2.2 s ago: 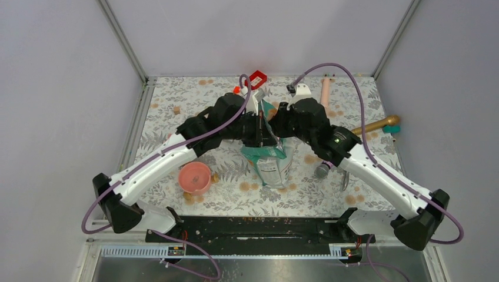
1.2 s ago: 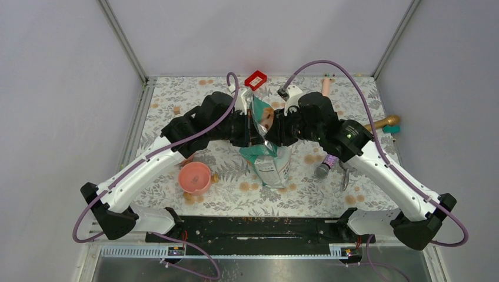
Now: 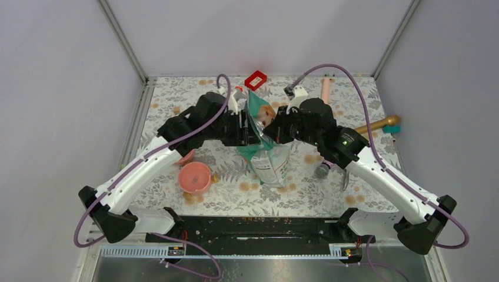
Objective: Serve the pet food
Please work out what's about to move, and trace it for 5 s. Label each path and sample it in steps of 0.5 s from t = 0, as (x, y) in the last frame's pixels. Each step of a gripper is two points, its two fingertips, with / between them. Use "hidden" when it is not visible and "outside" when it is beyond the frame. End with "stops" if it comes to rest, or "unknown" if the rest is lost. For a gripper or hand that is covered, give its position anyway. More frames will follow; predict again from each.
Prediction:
teal pet food bag: (265, 143) (263, 142) (261, 143) (260, 146) (258, 144) (238, 155) (226, 161) (225, 160) (224, 157) (227, 152) (232, 149)
silver microphone: hidden hidden hidden hidden (209, 128) (209, 128) (209, 128) (209, 128) (208, 126) (205, 121) (204, 118)
robot's left gripper: (249, 142)/(259, 141) (247, 137)/(255, 135) (252, 135)/(254, 134) (252, 137)/(252, 137) (248, 139)/(248, 139) (229, 140)/(229, 140) (190, 142)/(218, 141) (167, 161)/(188, 147) (170, 164)/(190, 149) (177, 170)/(197, 157) (177, 177)/(196, 164)
robot's right gripper: (264, 130)/(264, 130) (254, 134)/(254, 134) (254, 133)/(254, 133) (254, 136)/(254, 136) (253, 138)/(253, 138) (251, 136)/(251, 136) (249, 158)/(263, 150) (264, 205)/(276, 191) (257, 173)/(276, 172) (261, 124)/(279, 131) (267, 115)/(286, 113)

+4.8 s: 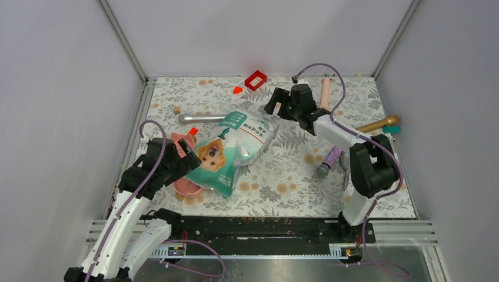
teal pet food bag: (232, 150) (232, 149) (232, 148) (232, 148) (240, 143) (253, 141) (264, 143) (292, 162) (318, 196) stops
robot's left gripper: (180, 174)/(200, 161) (171, 177)/(190, 162) (165, 180)/(185, 165) (163, 182)/(183, 167) (165, 152)/(185, 137) (203, 92)/(222, 80) (257, 130)/(266, 128) (264, 161)/(271, 161) (266, 170)/(281, 170) (275, 178)/(288, 185) (276, 179)/(281, 180)
robot's right gripper: (266, 108)/(283, 113) (231, 168)/(241, 145) (227, 201)/(223, 176) (217, 181)/(216, 180) (228, 151)/(228, 151) (267, 126)/(267, 126) (279, 119)/(279, 119) (282, 90)/(304, 79) (358, 133)/(381, 140) (339, 174)/(364, 184) (327, 188)/(350, 199)

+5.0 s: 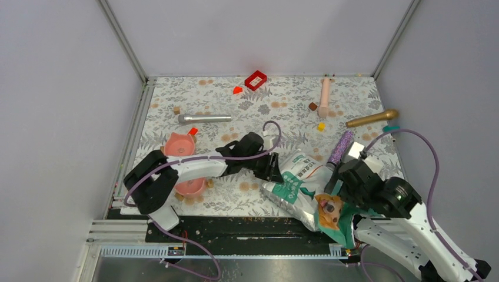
teal pet food bag: (317, 198) (285, 168) (274, 157) (271, 155) (268, 158) (267, 160) stops
robot's left gripper: (275, 179)/(281, 180) (232, 168)/(237, 165) (231, 167)/(237, 164) (235, 171)/(240, 169) (230, 185)/(246, 182) (236, 148)/(253, 149) (235, 144)/(253, 147) (236, 144)/(253, 147) (237, 144)/(254, 147) (239, 144)/(256, 147) (244, 140)/(261, 144)
robot's right gripper: (326, 187)/(350, 198) (311, 159)/(332, 170) (303, 145)/(306, 147) (290, 133)/(290, 133) (264, 137)/(264, 137) (266, 127)/(278, 126) (279, 123)/(293, 119) (279, 132)/(290, 128) (284, 129)/(284, 129) (279, 133)/(282, 132) (274, 137)/(279, 135)

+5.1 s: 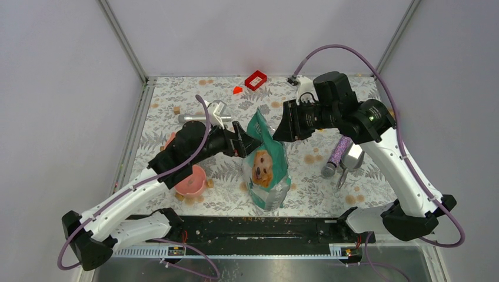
robot's left gripper: (245, 138)/(262, 142) (247, 137)/(264, 141) (236, 135)/(252, 136) (246, 135)/(259, 132) (247, 138)/(256, 135) (247, 137)/(257, 134) (250, 142)/(260, 139) (251, 139)/(264, 136) (259, 135)/(259, 135) stops
robot's right gripper: (273, 138)/(279, 136) (273, 139)/(278, 137) (265, 143)/(265, 143) (264, 142)/(264, 142) (261, 143)/(261, 143) (259, 143)/(259, 143) (261, 144)/(261, 144) (258, 147)/(258, 147) (258, 148)/(258, 148) (260, 156)/(266, 150) (262, 155)/(262, 155)

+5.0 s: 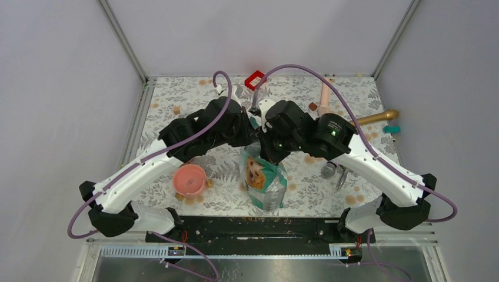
teal pet food bag: (263, 166) (266, 162) (265, 163) (265, 162) (280, 162) (289, 162) (285, 163) (283, 162) (284, 161) (274, 144) (273, 138)
robot's left gripper: (257, 135)/(258, 135) (241, 130)/(260, 130) (255, 144)/(270, 144) (265, 150)/(265, 150) (229, 147)/(229, 147) (227, 139)/(247, 141) (266, 137)/(289, 140) (257, 145)/(257, 145) (261, 142)/(261, 142) (250, 113)/(250, 113) (246, 108)/(256, 110)
robot's right gripper: (263, 155)/(263, 155) (270, 151)/(270, 151) (266, 153)/(266, 153) (266, 153)/(266, 153) (298, 140)/(298, 140) (304, 145)/(304, 145) (291, 145)/(291, 145) (286, 141)/(286, 141) (308, 135)/(308, 135) (293, 118)/(293, 118) (287, 117)/(292, 117)

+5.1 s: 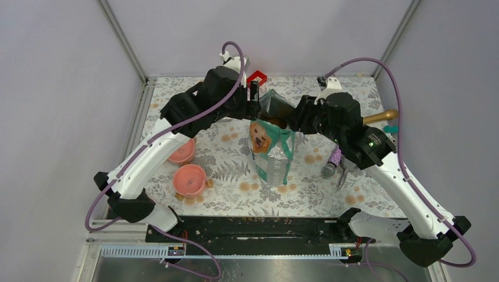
metal scoop: (351, 162) (351, 162) (351, 162) (351, 162) (350, 162) (349, 160) (349, 155) (346, 156) (350, 145) (323, 102) (300, 69)
purple glitter microphone: (337, 154) (337, 154) (337, 154) (337, 154) (336, 154) (336, 154) (330, 150) (325, 146) stops
robot's left gripper: (241, 105)/(259, 108) (242, 102)/(268, 108) (195, 127)/(219, 132) (189, 163)/(212, 161) (181, 165)/(203, 158) (177, 167)/(198, 158) (173, 168)/(193, 158) (207, 168)/(223, 168) (261, 179)/(273, 192) (257, 161)/(271, 175) (237, 146)/(254, 156)
robot's right gripper: (285, 117)/(295, 117) (279, 113)/(301, 113) (324, 127)/(350, 130) (341, 151)/(363, 164) (354, 155)/(370, 171) (351, 161)/(360, 171) (354, 166)/(354, 166) (348, 166)/(348, 166) (349, 150)/(349, 150) (351, 112)/(351, 112) (283, 76)/(283, 76)

